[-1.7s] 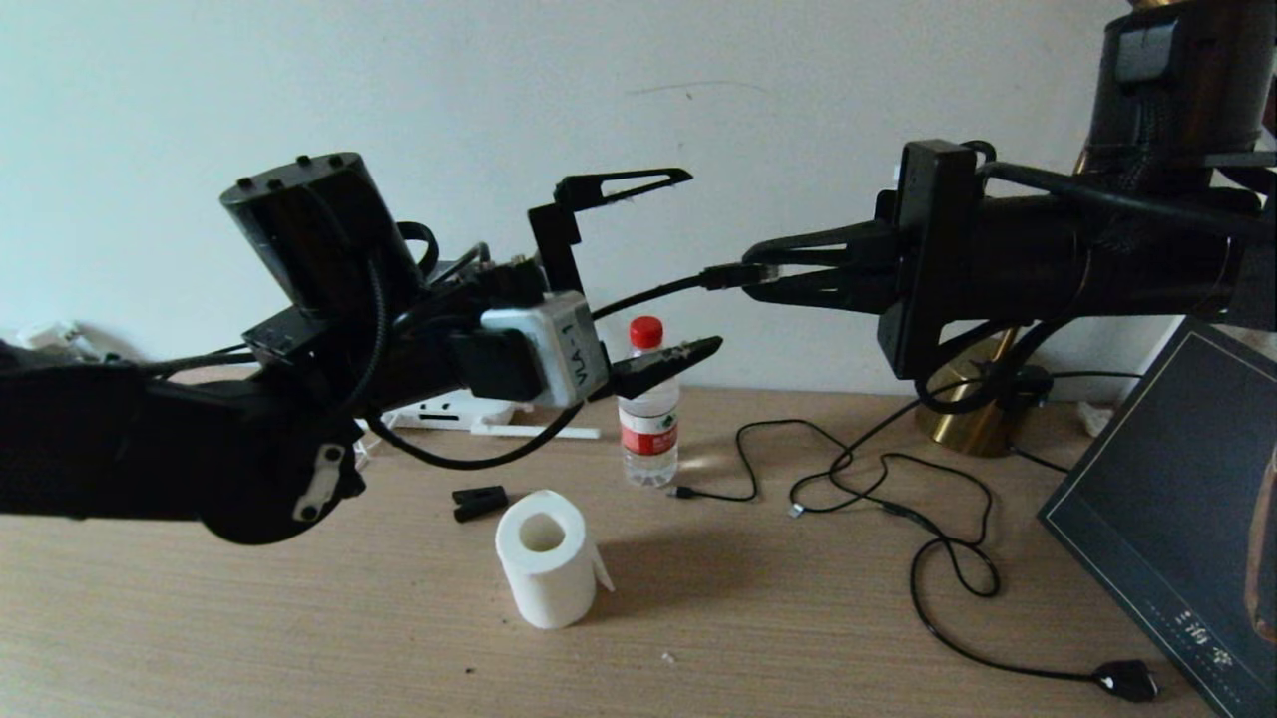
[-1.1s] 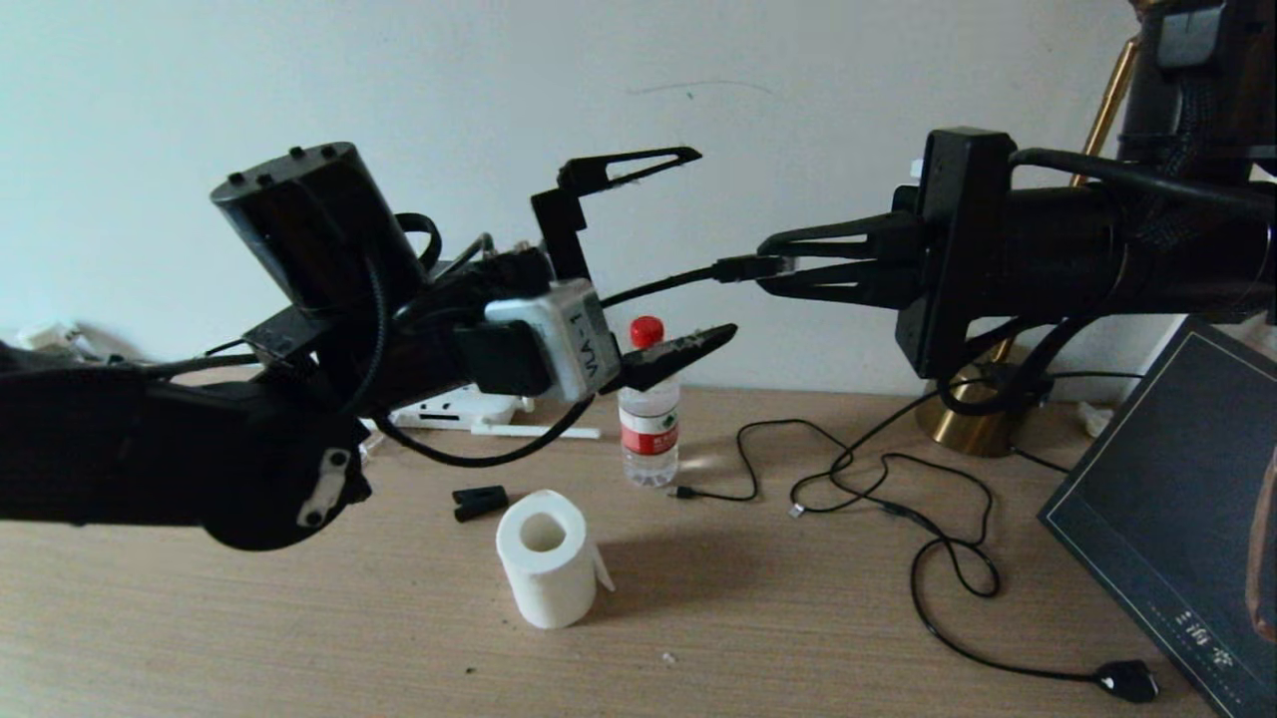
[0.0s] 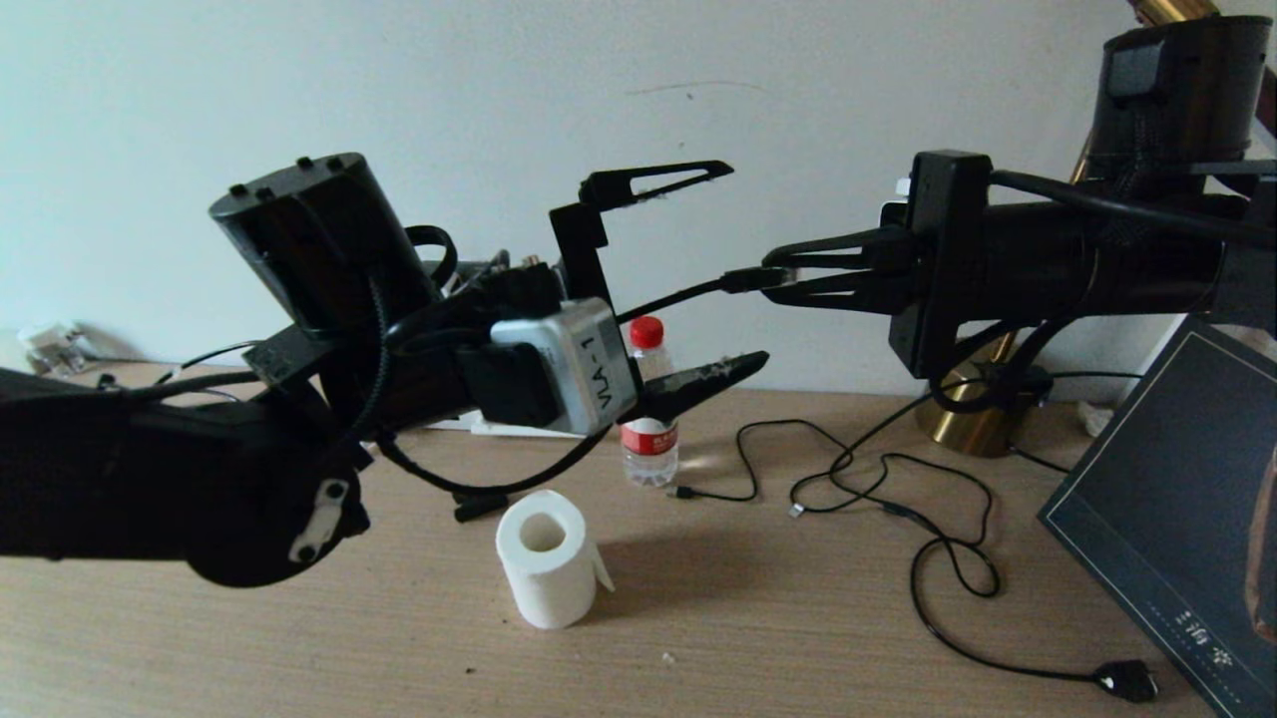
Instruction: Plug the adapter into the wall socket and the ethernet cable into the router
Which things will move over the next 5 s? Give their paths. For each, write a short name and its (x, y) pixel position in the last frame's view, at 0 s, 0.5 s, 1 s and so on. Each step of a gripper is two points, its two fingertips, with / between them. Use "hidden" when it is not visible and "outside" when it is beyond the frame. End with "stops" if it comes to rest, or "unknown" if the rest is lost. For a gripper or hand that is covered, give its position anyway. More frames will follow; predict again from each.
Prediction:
black ethernet cable plug: (754, 279) (752, 283) (753, 284) (754, 285) (738, 305) (718, 329) (652, 328) (551, 315) (487, 327) (461, 361) (435, 395)
robot's left gripper: (734, 179)/(764, 364) (737, 190)/(766, 368) (758, 274)/(763, 311) (763, 291)/(765, 300) (758, 303)/(759, 312) (708, 337)/(711, 346) (625, 312)/(629, 317) (512, 323)/(515, 323) (462, 384)/(465, 382) (388, 427)/(391, 425) (419, 410)/(423, 409)
robot's right gripper: (768, 271)/(768, 284) (767, 274)/(767, 287) (764, 275)/(764, 288) (763, 277)/(763, 291) (761, 258)/(762, 314) (790, 222)/(790, 345) (888, 353)/(940, 408) (1105, 458)/(1138, 467) outside outside outside

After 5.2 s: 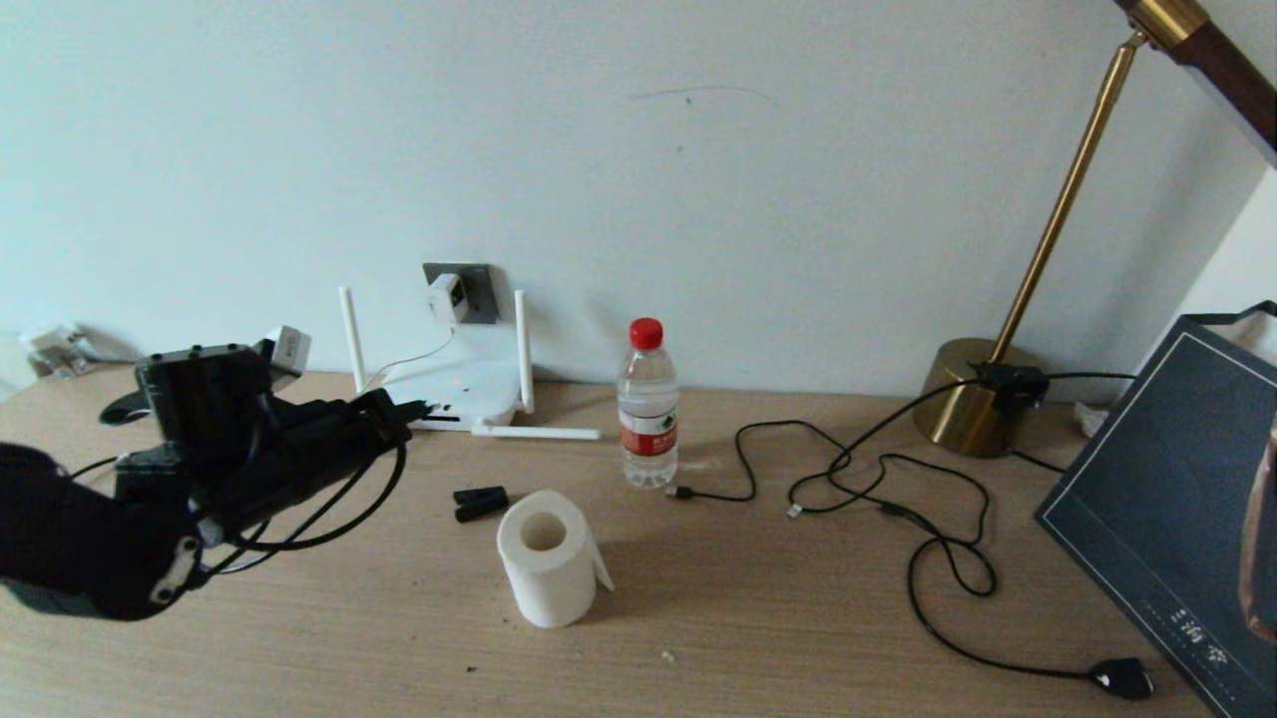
black ethernet cable plug: (425, 409) (429, 417) (433, 425) (437, 433) (438, 430) stops
robot's left gripper: (418, 408)/(421, 407) (427, 414)/(430, 413) (435, 428)/(438, 427) (437, 434)/(440, 433) (440, 427)/(444, 427) stops

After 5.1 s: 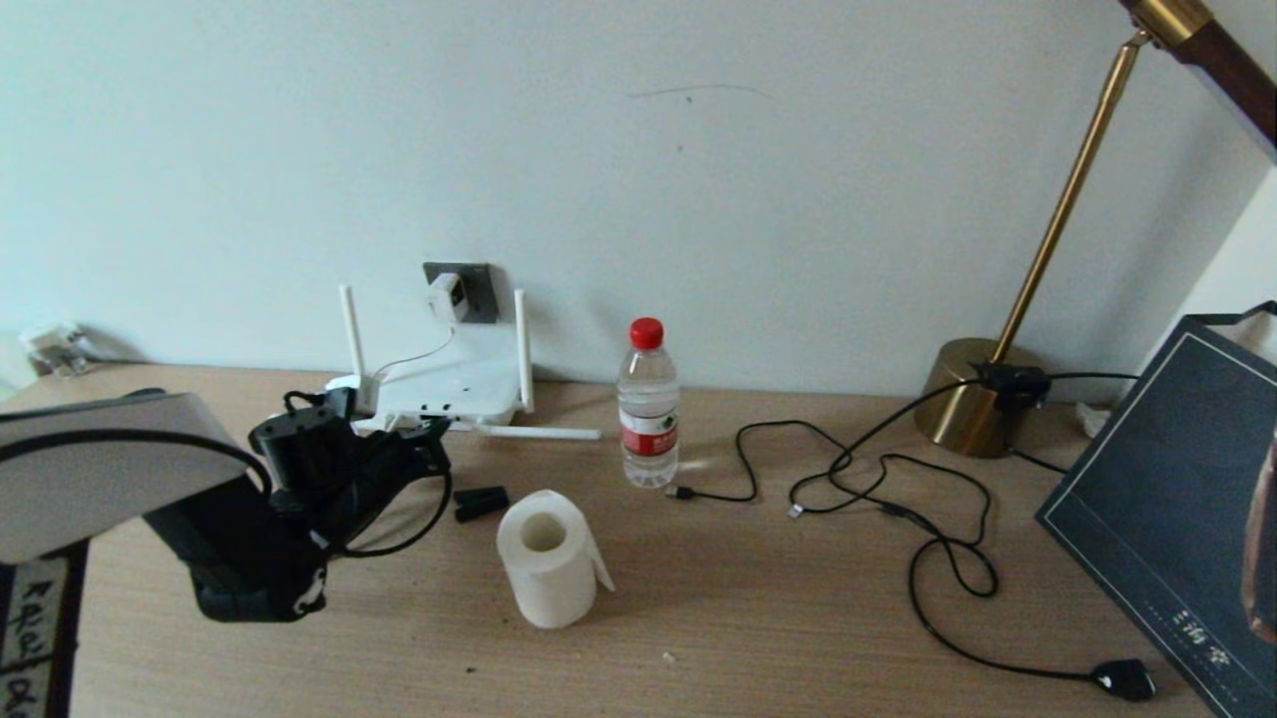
black ethernet cable plug: (443, 423) (443, 423) (443, 423) (440, 424) (436, 424) (432, 425) (418, 427) (411, 426) (415, 421) stops
robot's left gripper: (444, 424)/(448, 424) (446, 422)/(450, 421) (446, 421)/(449, 420) (446, 420)/(450, 420) (440, 422)/(444, 422) (432, 428)/(435, 428) (412, 432)/(415, 432) (412, 427)/(415, 427) (415, 423)/(419, 423) stops

